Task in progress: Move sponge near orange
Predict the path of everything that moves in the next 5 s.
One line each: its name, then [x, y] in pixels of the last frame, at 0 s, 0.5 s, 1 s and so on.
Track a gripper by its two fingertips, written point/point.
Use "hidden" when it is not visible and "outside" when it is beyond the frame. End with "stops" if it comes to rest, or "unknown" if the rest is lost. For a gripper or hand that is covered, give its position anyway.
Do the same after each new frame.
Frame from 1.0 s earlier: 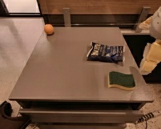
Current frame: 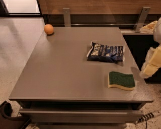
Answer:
green and yellow sponge: [122, 81] [122, 81] [122, 81] [122, 81] [122, 81] [122, 81] [122, 81] [121, 80] [120, 79] [120, 75] [120, 62]
robot gripper: [140, 30]/[142, 76] [141, 42]/[141, 86] [143, 54]/[142, 95] [142, 56]/[140, 96] [139, 59]/[137, 96] [135, 64]/[133, 97] [131, 68]/[130, 98] [127, 71]/[125, 90] [127, 73]/[125, 87] [127, 69]/[124, 82] [126, 55]/[124, 68]

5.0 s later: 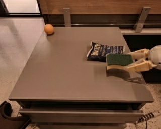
green and yellow sponge: [120, 62] [118, 52] [110, 39] [95, 36] [90, 35] [81, 32] [73, 31] [70, 30] [69, 29] [67, 30] [66, 30]
robot gripper: [126, 55]/[124, 68] [124, 46]/[122, 57] [117, 35]/[113, 44] [102, 34]/[98, 40] [96, 33]/[92, 38] [87, 31]/[82, 36] [79, 29]/[74, 34] [75, 28]/[71, 33] [73, 28]/[68, 33] [72, 28]/[67, 33] [71, 29]/[66, 34]

